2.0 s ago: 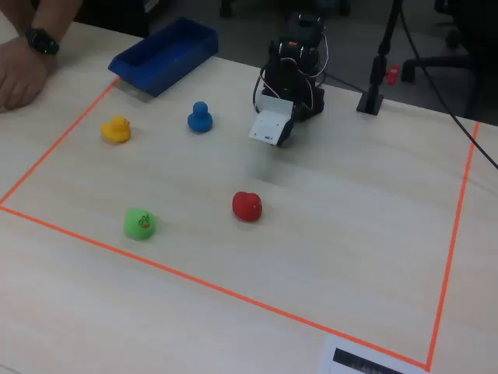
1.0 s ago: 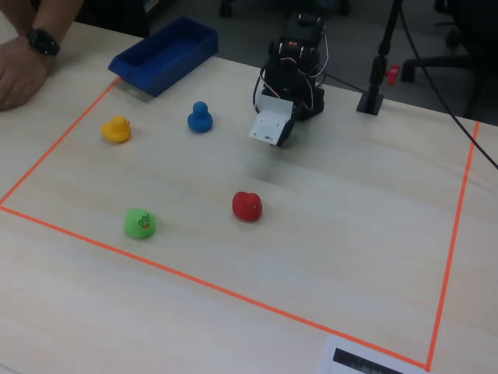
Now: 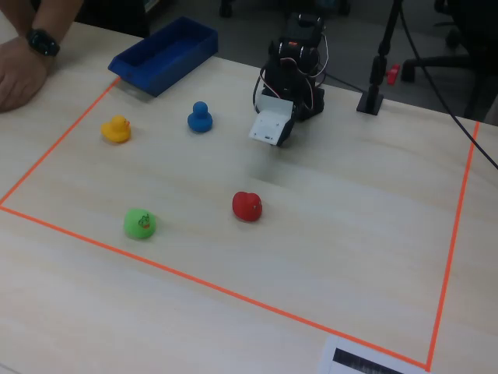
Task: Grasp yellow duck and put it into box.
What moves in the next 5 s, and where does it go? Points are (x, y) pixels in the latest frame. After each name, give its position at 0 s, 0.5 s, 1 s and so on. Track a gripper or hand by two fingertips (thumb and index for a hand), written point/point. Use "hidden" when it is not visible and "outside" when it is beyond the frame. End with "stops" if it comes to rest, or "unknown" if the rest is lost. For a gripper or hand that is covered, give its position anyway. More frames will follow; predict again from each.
yellow rubber duck: (116, 130) (116, 130) (116, 130) (116, 130) (116, 130) (116, 130) (116, 130) (116, 131) (114, 126) (113, 118) (109, 88)
human hand on the right: outside outside outside outside outside outside outside (483, 166)/(491, 178) (472, 166)/(482, 182) (472, 165)/(482, 182) outside
gripper: (274, 147)/(274, 147) (274, 147)/(274, 147) (272, 146)/(272, 146) (239, 141)/(239, 141) (146, 114)/(146, 114) (119, 84)/(112, 91) (130, 111)/(121, 123) (116, 121)/(106, 134) (117, 128)/(107, 141) (117, 127)/(115, 130) (106, 91)/(103, 93)

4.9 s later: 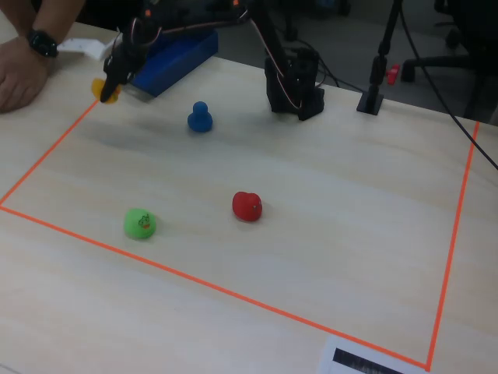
yellow rubber duck: (105, 90) (137, 69) (169, 47) (172, 48) (168, 55) (164, 62) stops
gripper: (106, 99)/(103, 102) (138, 45)/(135, 46) (174, 43)/(171, 44) (176, 58)/(163, 62) (156, 35)/(136, 35) (138, 8)/(132, 6) (226, 82)/(226, 82) (267, 117)/(267, 117) (271, 141)/(271, 141) (271, 146)/(271, 146) (271, 146)/(271, 146)

